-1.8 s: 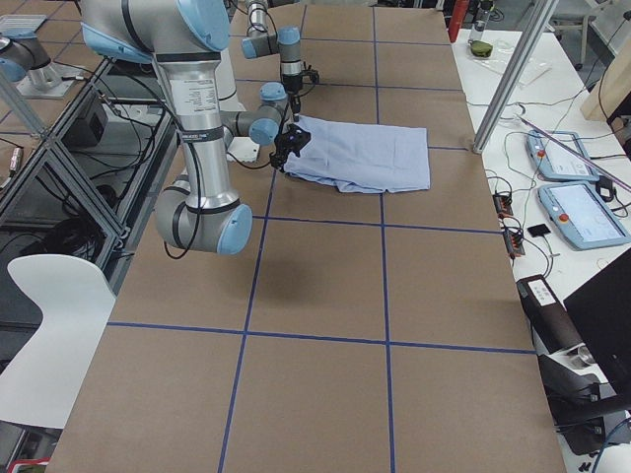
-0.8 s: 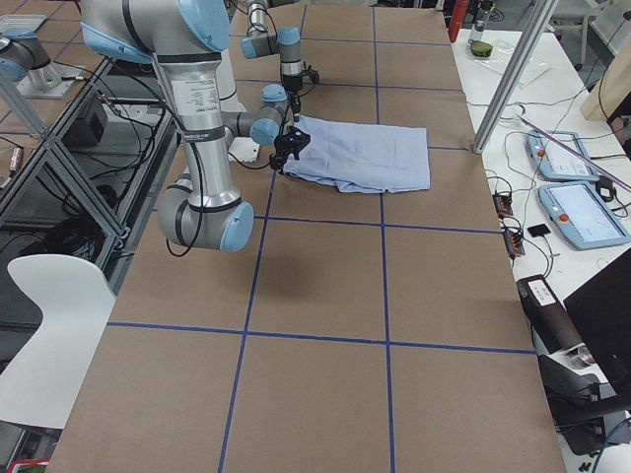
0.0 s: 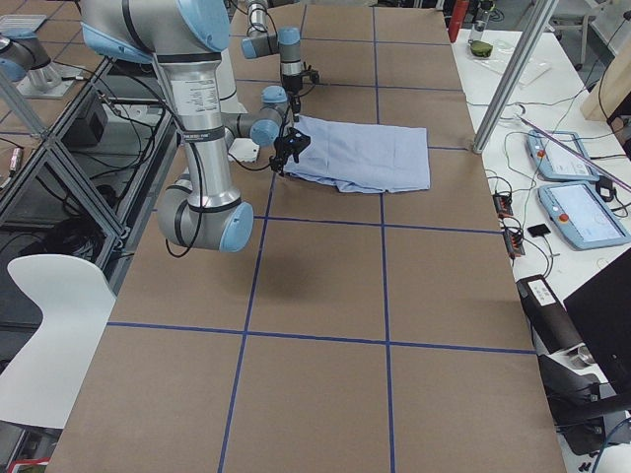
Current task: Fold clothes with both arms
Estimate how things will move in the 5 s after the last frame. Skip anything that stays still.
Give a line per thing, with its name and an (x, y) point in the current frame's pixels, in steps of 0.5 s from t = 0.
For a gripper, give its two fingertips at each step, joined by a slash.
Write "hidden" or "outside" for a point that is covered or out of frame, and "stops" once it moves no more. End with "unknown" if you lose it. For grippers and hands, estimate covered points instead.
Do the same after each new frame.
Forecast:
light blue shirt: (359, 155) (359, 155) (359, 155) (359, 155) (359, 155) (359, 155) (359, 155) (359, 155) (359, 154) (360, 154) (346, 150)
robot's left gripper: (297, 122)/(297, 122) (296, 122)/(297, 122) (296, 122)/(297, 122) (297, 122)/(297, 122) (297, 122)/(297, 122) (297, 122)/(297, 122) (297, 122)/(297, 122) (297, 122)/(297, 122) (298, 122)/(298, 122) (297, 119)/(297, 119) (291, 106)/(291, 106)
robot's right gripper: (296, 163)/(282, 176) (295, 166)/(284, 177) (295, 166)/(283, 178) (295, 167)/(283, 178) (296, 166)/(282, 179) (295, 167)/(282, 179) (293, 171)/(287, 177) (293, 172)/(291, 174) (295, 169)/(294, 169) (292, 165)/(292, 166) (277, 152)/(277, 152)

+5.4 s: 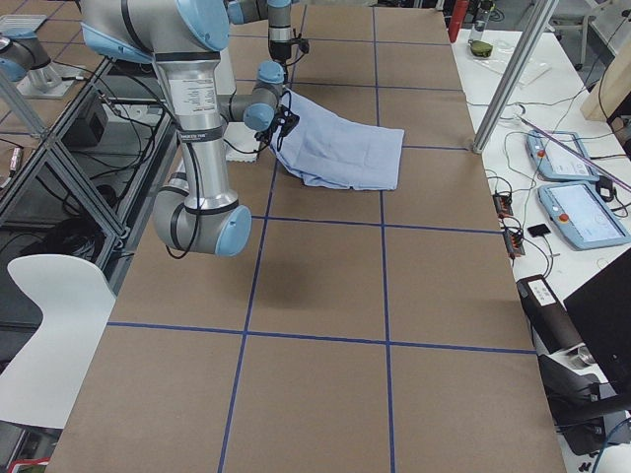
light blue shirt: (336, 147) (320, 142) (311, 141) (306, 141) (310, 141) (314, 142) (319, 142) (323, 143) stops
robot's left gripper: (280, 92)/(280, 92) (262, 82)/(262, 82) (249, 67)/(249, 68) (276, 78)/(276, 79) (305, 88)/(305, 88) (320, 102)/(320, 102) (333, 101)/(333, 102) (338, 106)/(338, 106) (343, 109)/(343, 109) (345, 109)/(345, 109) (349, 101)/(355, 105)
robot's right gripper: (266, 141)/(265, 141) (255, 123)/(254, 123) (251, 110)/(251, 111) (272, 111)/(272, 111) (298, 122)/(297, 123) (317, 135)/(317, 135) (333, 137)/(332, 138) (344, 139)/(344, 139) (352, 144)/(352, 144) (353, 143)/(353, 144) (359, 141)/(351, 153)

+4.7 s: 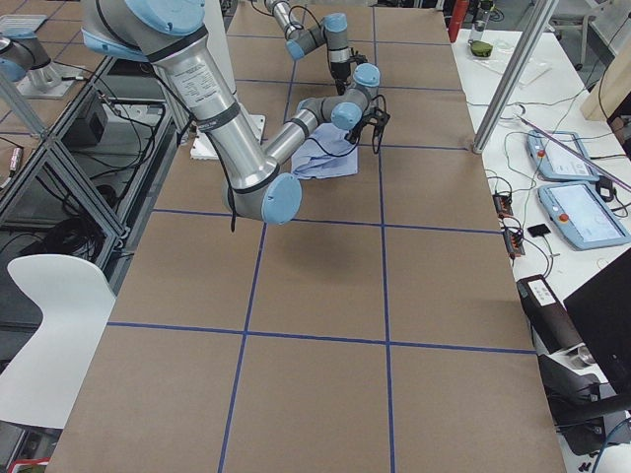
robot's left gripper: (345, 108)/(346, 109) (351, 97)/(358, 102) stops
robot's right gripper: (353, 144)/(352, 146) (362, 138)/(352, 153) (361, 127)/(354, 146) (357, 136)/(358, 154) (349, 145)/(352, 163) (348, 152)/(349, 163) (352, 158)/(354, 168) (350, 157)/(352, 167) (349, 159)/(350, 163) (355, 158)/(355, 159) (354, 165)/(354, 166)

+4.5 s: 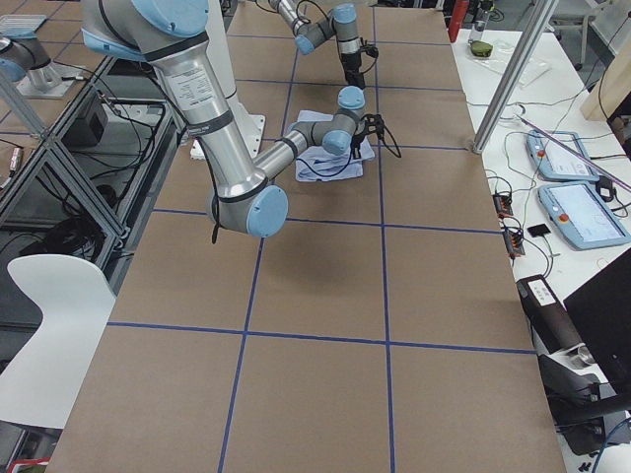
robot's left gripper: (353, 94)/(361, 100) (353, 94)/(361, 99) (353, 94)/(361, 99) (353, 93)/(361, 98) (354, 92)/(361, 97) (355, 91)/(363, 97) (355, 91)/(363, 96) (361, 83)/(368, 89) (378, 46)/(380, 54) (388, 5)/(387, 15) outside
robot's right gripper: (355, 158)/(355, 158) (354, 166)/(354, 166) (356, 155)/(358, 166) (345, 132)/(348, 151) (342, 119)/(345, 137) (346, 124)/(349, 140) (352, 127)/(355, 143) (365, 121)/(367, 138) (390, 122)/(393, 140) (408, 153)/(417, 171) (407, 215)/(421, 241)

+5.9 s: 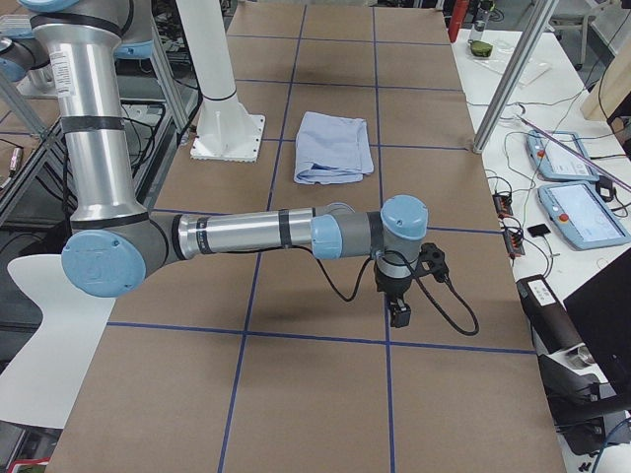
robot's left gripper: outside outside outside stops
robot's right gripper: (381, 295)/(393, 328) (380, 295)/(391, 328) (369, 293)/(375, 328) (355, 301)/(358, 337) (350, 311)/(352, 347) (351, 317)/(352, 353) stops

